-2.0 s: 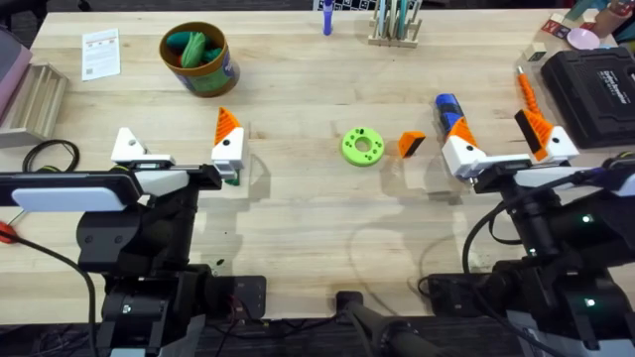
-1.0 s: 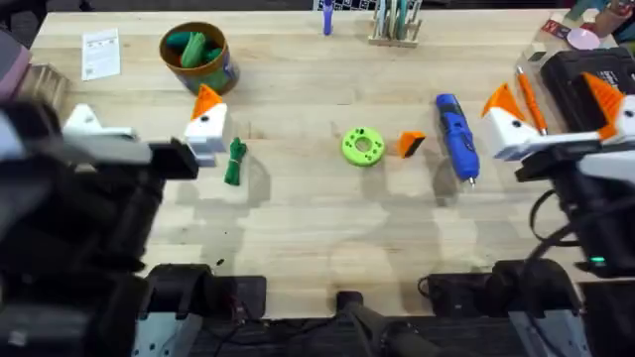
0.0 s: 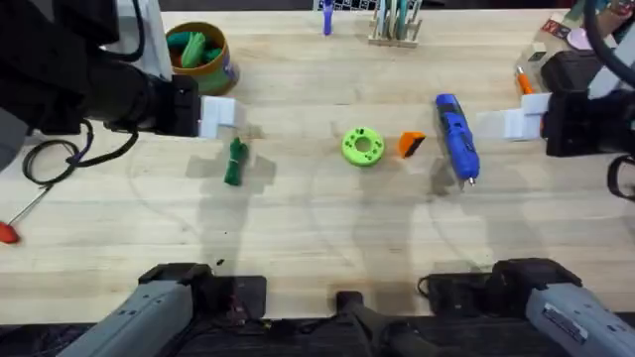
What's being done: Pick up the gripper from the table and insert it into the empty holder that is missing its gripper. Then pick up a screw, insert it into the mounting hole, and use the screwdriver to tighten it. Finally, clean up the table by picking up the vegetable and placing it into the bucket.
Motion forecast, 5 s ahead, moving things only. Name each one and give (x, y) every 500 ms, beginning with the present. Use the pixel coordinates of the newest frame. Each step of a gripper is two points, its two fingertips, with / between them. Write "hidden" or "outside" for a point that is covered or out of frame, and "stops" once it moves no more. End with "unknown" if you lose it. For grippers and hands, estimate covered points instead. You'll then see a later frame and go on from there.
robot's left gripper: (174, 115)/(231, 118) (199, 143)/(246, 144) (214, 165)/(255, 166) (240, 164)/(240, 164) (238, 154)/(238, 154) (216, 116)/(216, 116) (189, 115)/(241, 115) (178, 105)/(237, 105) (135, 125)/(212, 131) (155, 95)/(226, 114) (189, 83)/(251, 106)

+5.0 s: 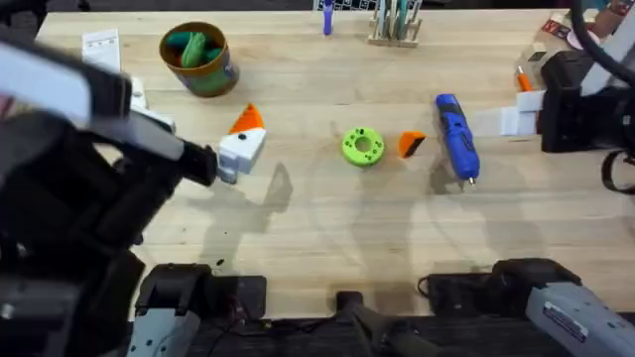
robot's left gripper: (189, 83)/(251, 106) (206, 91)/(266, 121) (246, 104)/(295, 143) (273, 127)/(312, 174) (309, 169)/(329, 228) (309, 172)/(329, 229) (302, 161)/(327, 214) stops
robot's right gripper: (481, 120)/(541, 117) (481, 120)/(541, 117) (481, 120)/(541, 117) (481, 120)/(541, 117) (481, 120)/(541, 117) (481, 120)/(541, 117) (481, 120)/(541, 117) (481, 120)/(541, 117) (481, 120)/(541, 117) (481, 120)/(541, 116) (464, 133)/(519, 126)

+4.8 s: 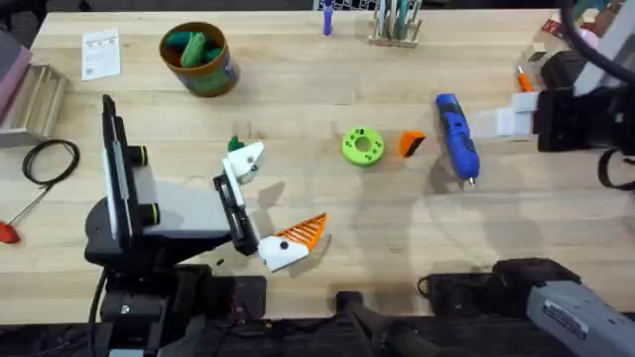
orange gripper finger with black pad: (411, 144) (411, 144) (411, 144) (411, 144) (409, 145) (411, 145) (398, 95) (367, 58) (342, 78) (331, 106) (312, 153)
robot's right gripper: (478, 123)/(537, 120) (431, 136)/(481, 125) (404, 139)/(449, 130) (396, 140)/(439, 134) (418, 137)/(418, 137) (420, 136)/(420, 136) (423, 76)/(423, 76) (392, 49)/(392, 49) (358, 76)/(358, 76) (354, 105)/(354, 105) (333, 146)/(333, 146)

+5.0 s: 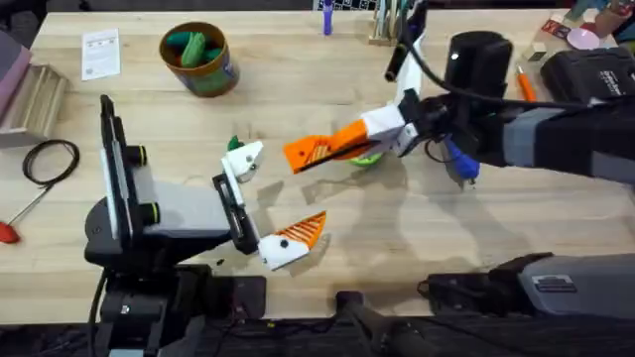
orange gripper finger with black pad: (312, 153) (299, 159) (286, 164) (283, 166) (282, 166) (281, 166) (280, 163) (276, 160) (271, 157) (264, 157) (262, 157)
robot's right gripper: (333, 146)/(333, 146) (317, 160)/(317, 160) (307, 155)/(307, 155) (305, 159)/(305, 159) (304, 158)/(304, 158) (301, 157)/(301, 157) (300, 154)/(300, 154) (295, 154)/(295, 154) (289, 147)/(289, 147) (282, 146)/(282, 146) (274, 149)/(274, 149)

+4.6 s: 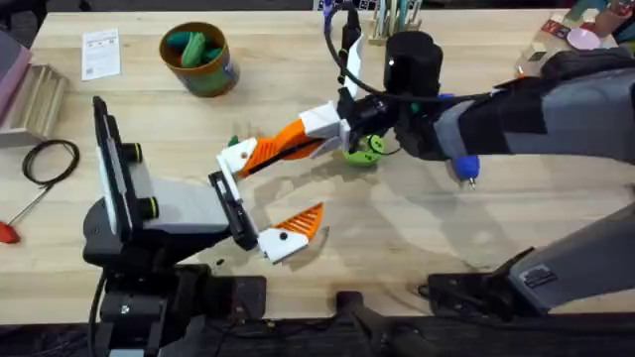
robot's right gripper: (279, 147)/(279, 147) (274, 149)/(274, 149) (273, 149)/(273, 149) (273, 149)/(273, 149) (273, 148)/(273, 149) (263, 133)/(276, 155) (319, 101)/(338, 127) (345, 84)/(384, 90) (344, 117)/(384, 113) (346, 125)/(382, 123) (349, 130)/(373, 128)

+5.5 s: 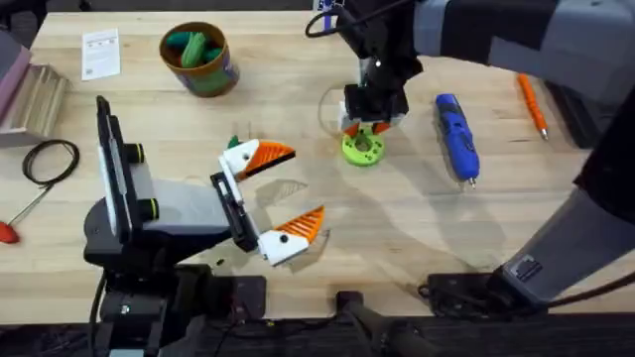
small black screw: (361, 131) (364, 133) (367, 132) (375, 97) hidden hidden hidden hidden hidden hidden hidden
robot's right gripper: (355, 131)/(372, 129) (363, 130)/(363, 130) (365, 130)/(365, 130) (381, 83)/(381, 83) (371, 58)/(371, 58) (295, 98)/(295, 98) (261, 130)/(261, 130) (248, 141)/(248, 141) (247, 148)/(247, 148) stops

